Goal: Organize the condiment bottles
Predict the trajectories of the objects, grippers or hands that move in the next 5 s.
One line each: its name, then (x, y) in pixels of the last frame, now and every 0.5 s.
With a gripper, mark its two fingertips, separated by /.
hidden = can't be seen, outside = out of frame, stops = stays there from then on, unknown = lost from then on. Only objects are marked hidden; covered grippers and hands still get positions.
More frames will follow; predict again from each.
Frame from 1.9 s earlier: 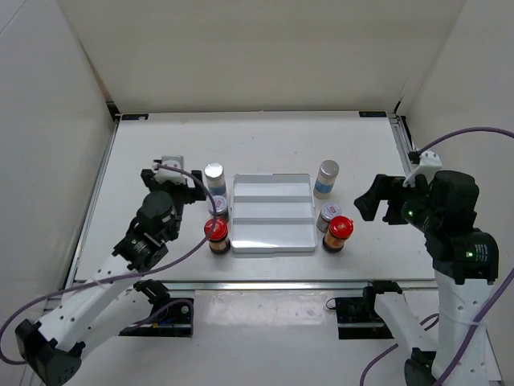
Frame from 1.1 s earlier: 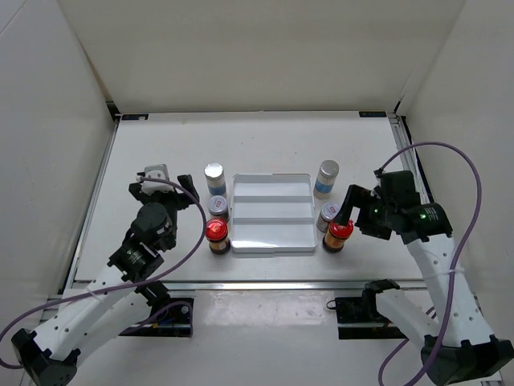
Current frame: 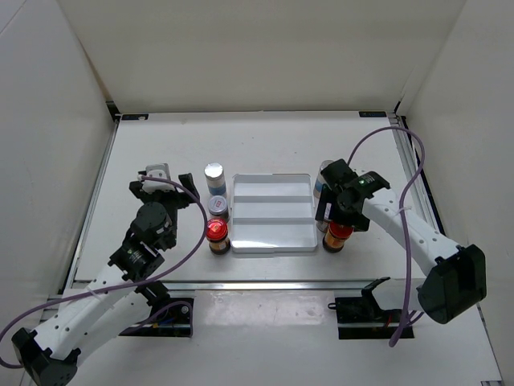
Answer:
red-lidded sauce jar: (337, 234) (337, 234) (341, 233) (314, 227) (301, 227) stops
red-lidded sauce jar: (218, 236) (218, 236) (218, 236) (218, 236) (218, 236) (218, 236) (218, 236) (218, 236) (218, 236) (218, 236) (237, 220)
robot's left gripper: (158, 177)/(190, 173) (160, 176)/(191, 173) (160, 176)/(191, 173) (160, 176)/(192, 173) (157, 178)/(188, 173) (148, 177)/(180, 171) (190, 181)/(218, 186) (196, 210)/(224, 212) (204, 230)/(227, 231) (206, 229)/(228, 230) (223, 211)/(246, 215)
robot's right gripper: (324, 222)/(353, 229) (329, 224)/(353, 230) (344, 221)/(366, 228) (310, 218)/(332, 218) (289, 220)/(310, 218) (298, 198)/(331, 195) (365, 219)/(401, 221) (366, 223)/(402, 227) stops

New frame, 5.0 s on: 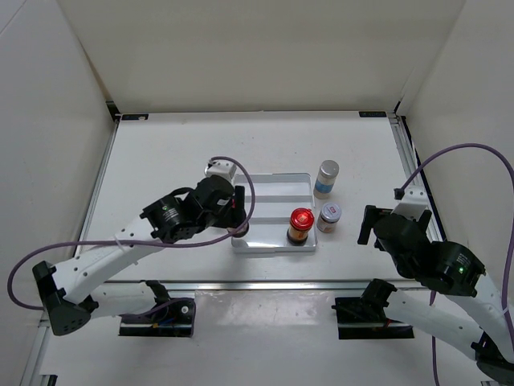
red-lidded sauce jar: (236, 220) (244, 227) stops
small white-lidded jar: (328, 217) (328, 217) (328, 217) (328, 217) (328, 217) (328, 217) (329, 217) (331, 219) (325, 204) (310, 192) (303, 198)
robot's left gripper: (222, 211)/(245, 215) (235, 215)/(258, 220) (236, 219)/(258, 224) (229, 198)/(258, 205) (162, 194)/(193, 196) stops
robot's right gripper: (363, 223)/(398, 226) (364, 223)/(399, 226) (364, 223)/(399, 226) (363, 223)/(398, 226) (334, 213)/(368, 211) (320, 199)/(348, 203) (315, 208)/(342, 212) (323, 212)/(342, 214) (323, 200)/(343, 200) (300, 188)/(320, 187) (291, 196)/(309, 194)

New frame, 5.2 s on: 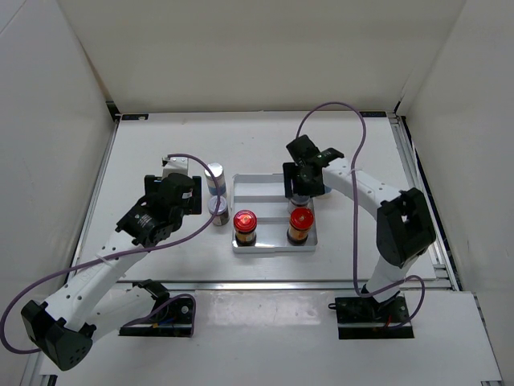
small white-lidded jar: (218, 211) (218, 211) (218, 211) (218, 211) (218, 211) (218, 211) (218, 211) (229, 207) (243, 202) (246, 202) (248, 202)
robot's left gripper: (161, 196)/(192, 197) (166, 194)/(196, 195) (199, 202)/(226, 202) (213, 198)/(239, 197) (210, 195)/(236, 192) (204, 204)/(229, 201) (207, 206)/(226, 203) (224, 183)/(245, 181) (234, 192)/(254, 191) (236, 195)/(256, 194) (233, 176)/(260, 178)
robot's right gripper: (289, 197)/(310, 195) (309, 178)/(340, 176) (353, 210)/(387, 209) (355, 220)/(388, 220) (354, 220)/(387, 221) (354, 221)/(387, 221) (353, 221)/(386, 221) (353, 221)/(386, 221) (353, 221)/(386, 221) (353, 221)/(386, 221) (350, 204)/(383, 205)

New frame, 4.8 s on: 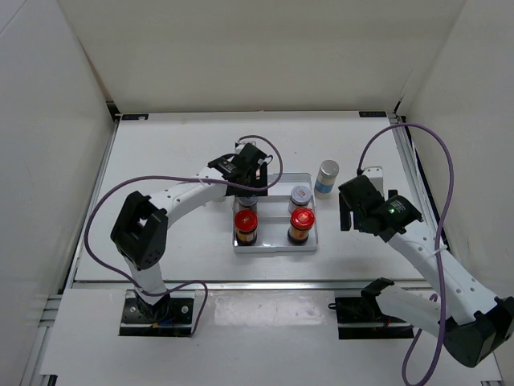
silver-capped blue-label shaker: (326, 179) (326, 179) (326, 179) (328, 176) (317, 149) (304, 170) (300, 177) stops
robot's left gripper: (235, 193)/(260, 193) (207, 147)/(236, 149) (163, 183)/(191, 182) (164, 183)/(192, 182) (167, 184)/(195, 183) (169, 185)/(197, 183) (170, 185)/(197, 183) (181, 174)/(209, 174) (199, 164)/(225, 164) (203, 169)/(228, 168) (203, 176)/(226, 174)
robot's right gripper: (352, 221)/(385, 221) (337, 176)/(369, 178) (318, 168)/(345, 169) (318, 174)/(336, 175) (308, 149)/(327, 148) (295, 167)/(313, 165) (290, 175)/(311, 174) (315, 159)/(346, 158) (337, 201)/(369, 198) (345, 216)/(378, 214) (349, 215)/(381, 214)

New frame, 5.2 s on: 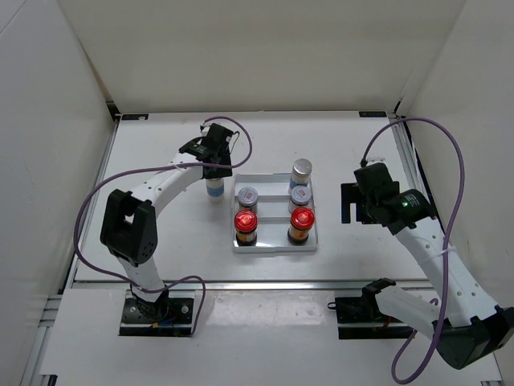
silver-capped blue-label shaker: (214, 181) (241, 154) (248, 172) (249, 179) stops
robot's left gripper: (205, 176)/(224, 174) (229, 147)/(249, 147) (239, 163)/(258, 164) (240, 170)/(259, 171) (226, 162)/(253, 163) (164, 169)/(195, 170) (152, 194)/(179, 193) (148, 188)/(174, 184) (162, 189)/(187, 190) (156, 190)/(181, 187) (155, 190)/(181, 186)
robot's right gripper: (349, 215)/(382, 214) (351, 214)/(383, 214) (354, 218)/(387, 219) (355, 221)/(388, 222) (355, 220)/(388, 222) (356, 220)/(389, 222) (355, 220)/(388, 222) (354, 221)/(387, 222) (355, 220)/(388, 222) (348, 220)/(381, 219) (353, 219)/(386, 219)

